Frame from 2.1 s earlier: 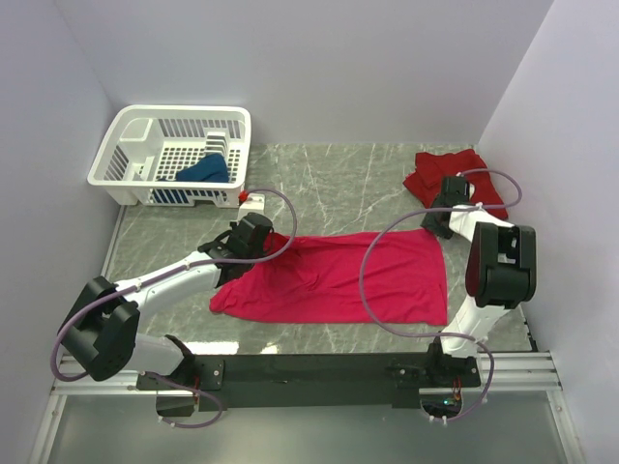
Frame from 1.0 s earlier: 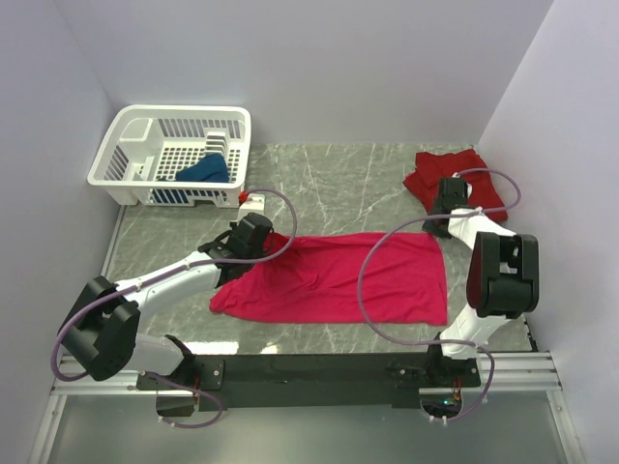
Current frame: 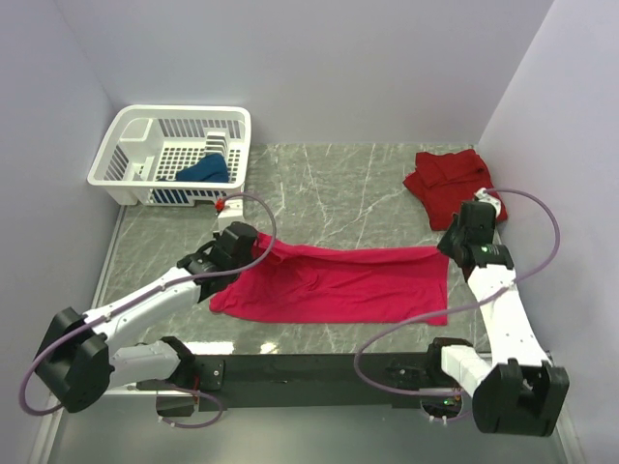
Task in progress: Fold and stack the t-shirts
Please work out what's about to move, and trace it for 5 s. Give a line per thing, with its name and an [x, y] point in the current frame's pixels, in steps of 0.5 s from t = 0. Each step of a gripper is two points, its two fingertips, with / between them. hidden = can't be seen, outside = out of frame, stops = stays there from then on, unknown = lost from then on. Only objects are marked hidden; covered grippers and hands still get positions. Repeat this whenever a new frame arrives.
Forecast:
bright pink t-shirt: [334, 284] [327, 287] [325, 289] [323, 289] [323, 289] [323, 289] [324, 288] [324, 288] [325, 285] [335, 277] [346, 264]
robot's left gripper: [244, 248]/[244, 248] [242, 257]/[242, 257] [242, 265]/[242, 265] [230, 275]/[250, 270] [247, 265]/[272, 261] [254, 271]/[278, 268] [260, 265]/[283, 262] [260, 265]/[283, 261] [260, 262]/[283, 259] [279, 242]/[301, 240] [293, 207]/[315, 204]
robot's right gripper: [446, 245]/[446, 245] [443, 257]/[443, 257] [446, 270]/[446, 270] [447, 271]/[457, 277] [429, 257]/[439, 263] [376, 258]/[386, 261] [346, 271]/[357, 272] [341, 283]/[345, 283] [343, 288]/[343, 288] [363, 270]/[369, 271] [372, 280]/[380, 281]

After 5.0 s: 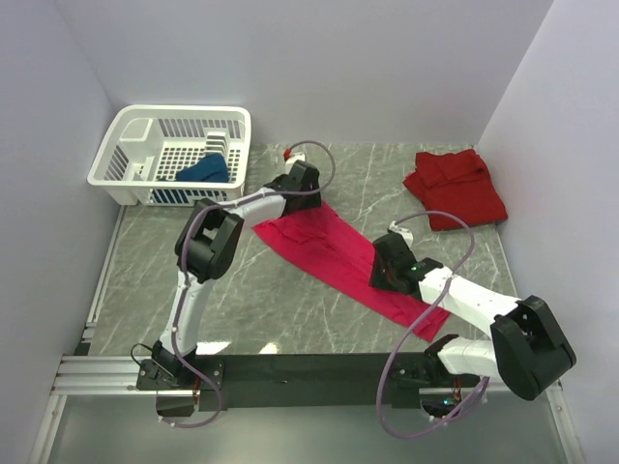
bright pink t-shirt: [346, 263] [348, 261] [349, 258] [349, 256] [349, 256] [349, 255] [349, 255] [346, 252] [342, 248] [337, 245] [334, 244]
robot's left gripper: [294, 205]/[315, 202] [296, 193]/[316, 191] [295, 196]/[317, 195] [290, 220]/[312, 218] [290, 220]/[312, 218] [291, 218]/[313, 216] [292, 217]/[313, 215] [292, 212]/[313, 209] [295, 201]/[316, 198] [291, 194]/[312, 191] [285, 195]/[306, 192]
robot's right gripper: [371, 280]/[379, 282] [344, 282]/[352, 282] [367, 270]/[377, 272] [378, 275]/[387, 277] [381, 280]/[381, 280] [381, 277]/[382, 277] [379, 284]/[385, 286] [379, 280]/[379, 280] [363, 293]/[363, 293] [349, 291]/[360, 292] [356, 298]/[367, 299]

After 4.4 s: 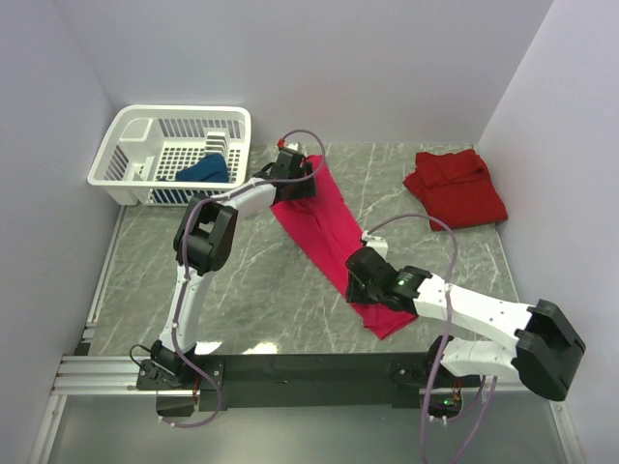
bright pink t-shirt: [338, 246] [334, 244] [331, 243] [331, 243] [331, 243] [331, 243] [331, 242] [329, 240] stops
robot's left gripper: [294, 196]/[314, 193] [285, 195]/[306, 192] [283, 196]/[304, 193] [284, 196]/[306, 192] [285, 194]/[306, 191] [283, 194]/[305, 190] [282, 192]/[305, 189] [299, 181]/[320, 178] [311, 176]/[332, 176] [301, 144]/[325, 143] [291, 247]/[317, 247]
robot's right gripper: [347, 293]/[356, 294] [356, 294]/[367, 296] [358, 306]/[370, 308] [371, 308]/[371, 308] [370, 312]/[379, 310] [357, 287]/[373, 287] [361, 293]/[375, 294] [339, 303]/[354, 302] [318, 302]/[332, 301] [333, 285]/[348, 286] [357, 298]/[372, 300]

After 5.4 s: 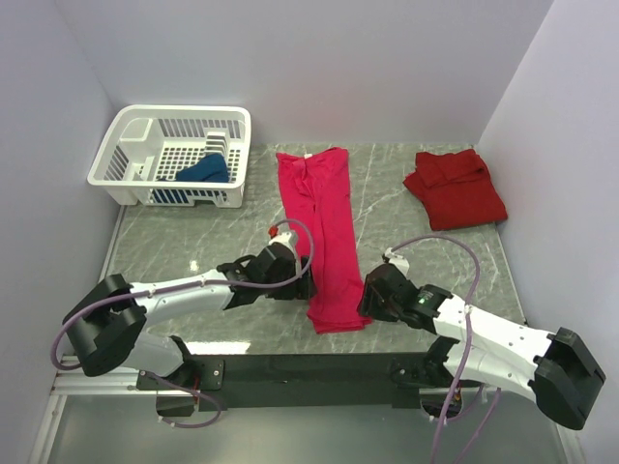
bright pink t-shirt: [325, 238] [325, 238] [324, 238] [323, 238] [320, 240] [320, 258] [319, 248] [319, 235] [318, 227] stops
robot's left gripper: [290, 291]/[317, 291] [302, 315]/[328, 316] [311, 330]/[325, 331] [311, 323]/[317, 323] [306, 325]/[306, 325] [301, 356]/[301, 356] [294, 314]/[294, 314] [291, 256]/[291, 256] [296, 229]/[296, 229] [273, 217]/[297, 216] [271, 266]/[293, 264]
robot's right gripper: [359, 309]/[373, 311] [355, 314]/[369, 316] [349, 317]/[363, 318] [347, 319]/[360, 321] [352, 326]/[352, 326] [351, 351]/[351, 351] [344, 313]/[344, 313] [337, 264]/[337, 264] [340, 240]/[340, 240] [345, 227]/[360, 228] [347, 246]/[362, 247]

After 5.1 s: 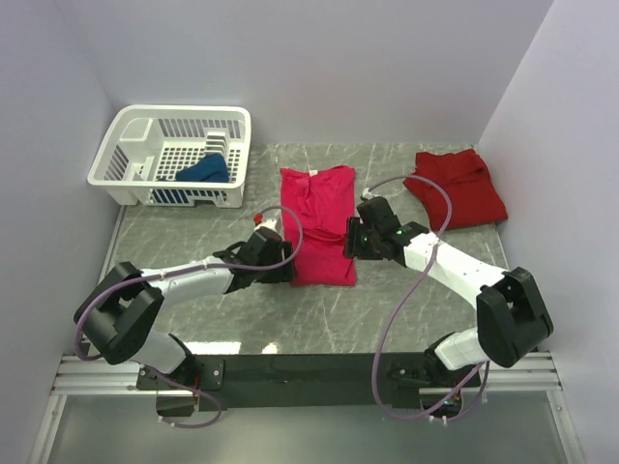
bright pink t-shirt: [318, 226] [318, 226] [318, 226] [317, 231] [324, 255] [327, 283] [329, 283] [329, 280] stops
robot's left gripper: [274, 274]/[296, 273] [285, 275]/[306, 272] [290, 278]/[306, 276] [300, 285]/[300, 285] [298, 299]/[298, 299] [298, 332]/[298, 332] [296, 312]/[296, 312] [297, 279]/[297, 279] [298, 263]/[298, 263] [287, 236]/[307, 236] [290, 233]/[311, 235]
robot's right gripper: [344, 254]/[359, 254] [341, 273]/[358, 274] [336, 279]/[352, 280] [341, 285]/[341, 285] [346, 308]/[346, 308] [354, 335]/[354, 335] [356, 315]/[356, 315] [356, 282]/[356, 282] [351, 267]/[351, 267] [351, 246]/[364, 246] [357, 241]/[372, 242]

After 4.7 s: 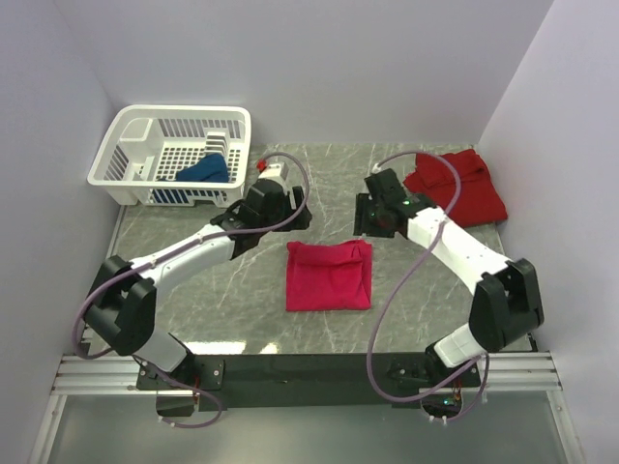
bright pink t-shirt: [329, 276] [329, 276] [329, 276] [331, 274] [332, 272] [332, 273] [331, 272] [331, 270] [330, 269] [346, 255] [383, 219]
robot's left gripper: [286, 217]/[310, 216] [299, 253]/[317, 257] [325, 289]/[339, 294] [329, 296]/[343, 302] [327, 295]/[344, 302] [322, 276]/[344, 283] [295, 274]/[318, 279] [300, 272]/[322, 277] [303, 271]/[324, 276] [295, 269]/[318, 274] [279, 268]/[303, 271]
robot's right gripper: [356, 232]/[373, 234] [345, 256]/[358, 256] [327, 276]/[338, 275] [327, 249]/[339, 249] [346, 238]/[365, 240] [351, 274]/[368, 277] [361, 276]/[378, 281] [356, 274]/[371, 280] [333, 274]/[348, 277] [356, 259]/[356, 259] [397, 208]/[397, 208]

